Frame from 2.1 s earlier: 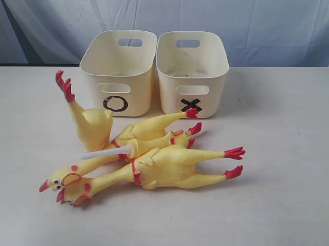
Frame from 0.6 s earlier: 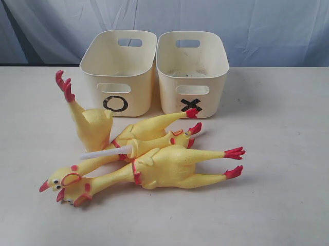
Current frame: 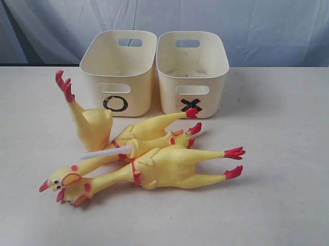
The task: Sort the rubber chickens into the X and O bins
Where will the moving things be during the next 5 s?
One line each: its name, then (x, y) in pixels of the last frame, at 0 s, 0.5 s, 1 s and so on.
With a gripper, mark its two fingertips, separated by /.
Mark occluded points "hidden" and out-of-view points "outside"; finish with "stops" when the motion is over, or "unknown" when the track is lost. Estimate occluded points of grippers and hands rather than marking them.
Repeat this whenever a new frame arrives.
headless rubber chicken body: (89, 119) (89, 119) (89, 119) (89, 119) (89, 119) (89, 119) (90, 119) (90, 119) (88, 118) (89, 107) (105, 52)
robot's right gripper: outside outside outside (261, 81)/(261, 81) (133, 99)/(133, 99) (83, 115)/(107, 92) (64, 105)/(92, 87) (58, 106)/(86, 91) (64, 105)/(72, 100) (57, 94)/(65, 90) (65, 5)/(75, 1)

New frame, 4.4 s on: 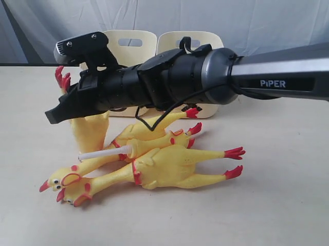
headless rubber chicken body: (86, 118) (102, 63) (117, 8) (154, 22) (190, 36) (200, 56) (196, 70) (191, 69) stops
robot's right gripper: (61, 100)/(68, 96) (58, 25)/(68, 21) outside outside outside (185, 36)/(191, 33) (175, 41)/(197, 28) (177, 15)/(203, 0) (186, 16)/outside (188, 26)/(204, 12) (146, 136)/(154, 100)

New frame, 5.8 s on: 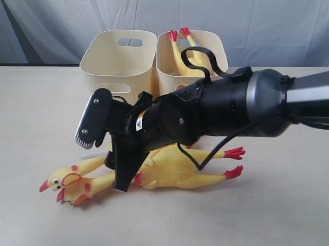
rubber chicken head with white tube: (148, 146) (148, 146) (148, 146) (148, 146) (149, 148) (147, 134) (142, 110) (151, 82) (169, 50) (183, 29) (179, 47)
robot's right gripper: (108, 162)/(118, 131) (116, 148)/(132, 123) (118, 162)/(137, 131) (123, 157)/(135, 139) (125, 161)/(137, 144) (122, 150)/(135, 132) (117, 122)/(132, 103) (106, 79)/(123, 59) (144, 0)/outside (162, 10)/(184, 7) (164, 25)/(183, 27)

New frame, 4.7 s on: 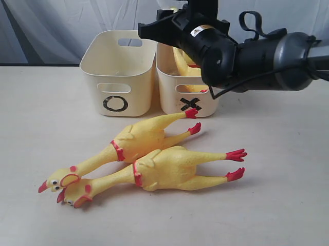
rubber chicken head with white tube: (180, 37) (179, 53) (178, 58) (176, 65) (174, 72) stops
robot's left gripper: outside outside outside outside outside outside outside outside outside outside (21, 57)/(42, 66)
robot's right gripper: (159, 16)/(180, 15) (165, 33)/(184, 36) (165, 41)/(183, 44) (166, 33)/(192, 40) outside outside outside outside outside outside outside

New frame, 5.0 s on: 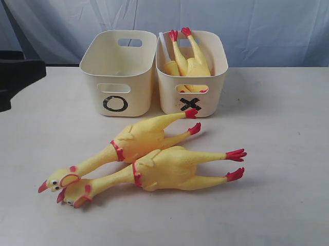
whole yellow rubber chicken: (126, 146) (126, 146) (126, 146) (126, 146) (126, 146) (126, 146) (126, 146) (126, 146) (125, 146) (120, 138) (103, 96)
robot's left gripper: (23, 59)/(44, 68) (44, 85)/(57, 88) (73, 93)/(88, 99) (63, 99)/(88, 105) (88, 133)/(105, 147) (91, 145)/(105, 160) (93, 155)/(106, 170) (97, 161)/(103, 169) (96, 159)/(101, 166) (87, 149)/(93, 157) (66, 120)/(72, 127)

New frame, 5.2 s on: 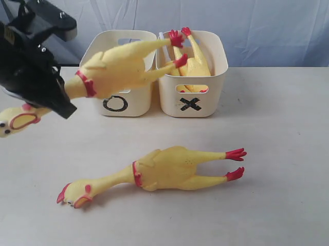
whole yellow rubber chicken: (96, 78) (94, 52) (93, 34) (95, 49) (97, 65) (98, 67) stops
robot's left gripper: (59, 97)/(67, 103) (64, 58)/(74, 63) (66, 47)/(75, 51) (71, 61)/(79, 66) (71, 60)/(83, 67) (75, 48)/(90, 56) (90, 41)/(103, 46) (111, 30)/(114, 32) (108, 50)/(111, 52) (97, 102)/(100, 105) (103, 166)/(104, 170)

